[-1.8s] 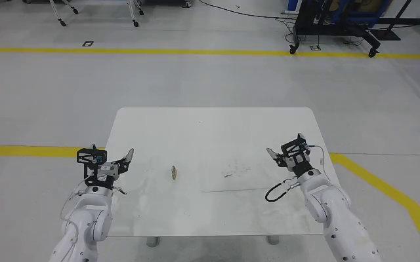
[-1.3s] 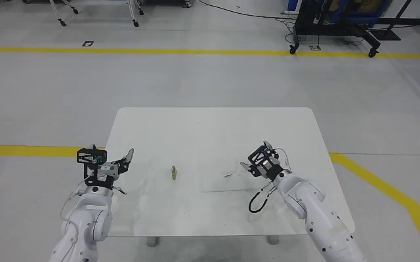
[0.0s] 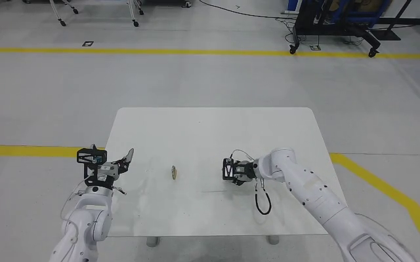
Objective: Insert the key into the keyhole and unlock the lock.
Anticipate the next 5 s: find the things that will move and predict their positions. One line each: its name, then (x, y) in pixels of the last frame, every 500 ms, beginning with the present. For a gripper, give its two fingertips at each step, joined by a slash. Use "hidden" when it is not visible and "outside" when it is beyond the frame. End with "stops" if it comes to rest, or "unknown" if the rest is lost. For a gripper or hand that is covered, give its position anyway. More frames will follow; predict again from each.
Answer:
small silver key: hidden hidden (226, 162) (228, 158) (229, 154) (228, 149) (229, 146) (236, 143) (232, 142) (228, 142) (226, 141)
robot's left gripper: (95, 146)/(137, 151) (95, 146)/(137, 151) (95, 146)/(137, 151) (95, 146)/(137, 151) (122, 146)/(152, 147) (148, 143)/(159, 143) (197, 140)/(178, 131) (217, 138)/(213, 136) (218, 139)/(220, 142) (223, 140)/(226, 142) (225, 141)/(227, 142)
robot's right gripper: (224, 182)/(225, 171) (223, 175)/(223, 174) (225, 162)/(225, 162) (229, 158)/(229, 157) (233, 144)/(233, 143) (231, 144)/(231, 144) (233, 136)/(233, 136) (242, 134)/(242, 134) (237, 134)/(237, 134) (232, 134)/(232, 134) (229, 134)/(229, 134)

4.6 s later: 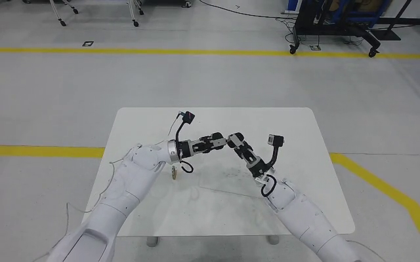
small silver key: (227, 141) (226, 141) (226, 141) (226, 142) (226, 141) (225, 139) (224, 137) (224, 136) (223, 135) (225, 143) (228, 152)
robot's left gripper: (224, 140)/(226, 141) (226, 141)/(227, 142) (225, 139)/(225, 139) (225, 139)/(225, 139) (225, 141)/(225, 141) (224, 138)/(224, 138) (222, 136)/(223, 136) (223, 138)/(224, 138) (221, 135)/(221, 135) (219, 135)/(219, 135) (228, 156)/(228, 156)
robot's right gripper: (231, 135)/(231, 135) (229, 134)/(229, 134) (230, 135)/(230, 135) (233, 134)/(232, 134) (230, 134)/(230, 134) (230, 133)/(230, 133) (229, 135)/(229, 135) (228, 135)/(228, 135) (229, 134)/(228, 134) (233, 135)/(233, 132) (234, 167)/(237, 154)

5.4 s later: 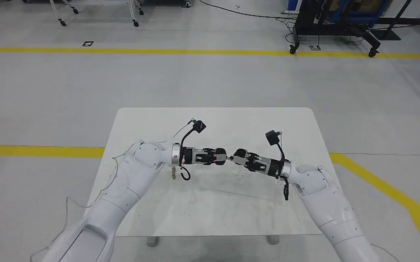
small silver key: (230, 159) (230, 160) (230, 161) (230, 161) (229, 161) (229, 160) (231, 157) (240, 152) (247, 149) stops
robot's left gripper: (228, 158)/(228, 158) (228, 160)/(228, 160) (228, 160)/(229, 160) (227, 157)/(230, 162) (229, 159)/(229, 159) (228, 157)/(228, 158) (228, 156)/(228, 156) (216, 143)/(221, 149) (206, 136)/(214, 145) (153, 177)/(178, 197) (158, 175)/(181, 184)
robot's right gripper: (232, 159)/(234, 155) (231, 159)/(231, 157) (231, 161)/(231, 161) (232, 161)/(232, 160) (231, 160)/(231, 159) (230, 161)/(229, 158) (230, 158)/(230, 158) (250, 149)/(250, 149) stops

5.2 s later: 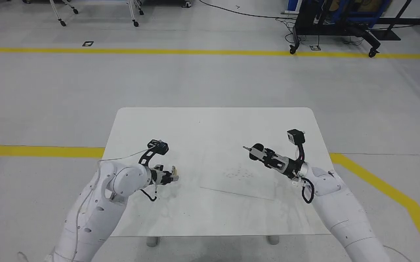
brass padlock: (174, 172) (174, 172) (174, 172) hidden hidden hidden hidden hidden (172, 168) (185, 148) (197, 138)
robot's left gripper: (161, 172)/(180, 179) (169, 171)/(180, 174) (174, 170)/(174, 170) (171, 167)/(181, 171) (174, 167)/(174, 167) (173, 165)/(173, 165) (169, 165)/(175, 168) (169, 164)/(169, 165) (170, 165)/(170, 165) (179, 149)/(179, 149) (195, 133)/(195, 133)

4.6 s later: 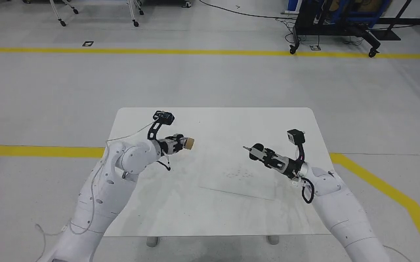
small silver key: (247, 149) (241, 142) (232, 134) (227, 131) (222, 136) (229, 130) (233, 144) (234, 147) (235, 154) (232, 157) (230, 155)
brass padlock: (188, 143) (199, 137) (212, 138) (218, 143) (212, 143) (212, 141) (222, 149) stops
robot's left gripper: (186, 141)/(186, 141) (196, 133)/(196, 134) (210, 134)/(210, 134) (221, 142)/(221, 141) (218, 138)/(218, 138) (218, 136)/(218, 136) (227, 146)/(227, 145) stops
robot's right gripper: (250, 149)/(250, 149) (248, 149)/(248, 148) (231, 137)/(231, 137) (235, 126)/(235, 126) (225, 136)/(225, 136) (232, 132)/(232, 132) (236, 145)/(236, 145) (237, 151)/(237, 151) (233, 157)/(233, 156) stops

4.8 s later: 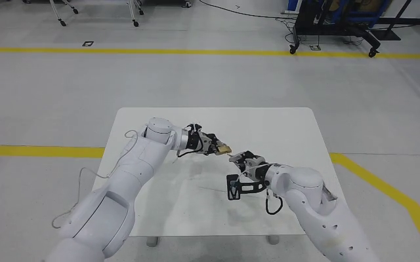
small silver key: (230, 156) (230, 155) (231, 153) (230, 152) (228, 150) (230, 148) (231, 144) (232, 142) (231, 145) (228, 143) (228, 142)
brass padlock: (223, 149) (223, 149) (224, 148) (224, 147) (224, 146) (223, 144) (225, 140) (226, 137) (225, 140) (222, 136) (223, 136)
robot's left gripper: (226, 147)/(227, 146) (226, 146)/(227, 146) (227, 147)/(227, 146) (226, 145)/(226, 145) (227, 145)/(227, 145) (226, 143)/(226, 142) (227, 134)/(227, 133) (227, 133)/(227, 133) (227, 135)/(227, 135) (225, 132)/(225, 132) (225, 130)/(225, 130)
robot's right gripper: (232, 158)/(232, 158) (232, 156)/(232, 155) (232, 154)/(231, 154) (232, 152)/(232, 152) (229, 150)/(229, 150) (233, 161)/(232, 135) (228, 168)/(236, 131) (229, 162)/(229, 160) (229, 154)/(229, 153) (228, 152)/(229, 148) (232, 153)/(234, 143)

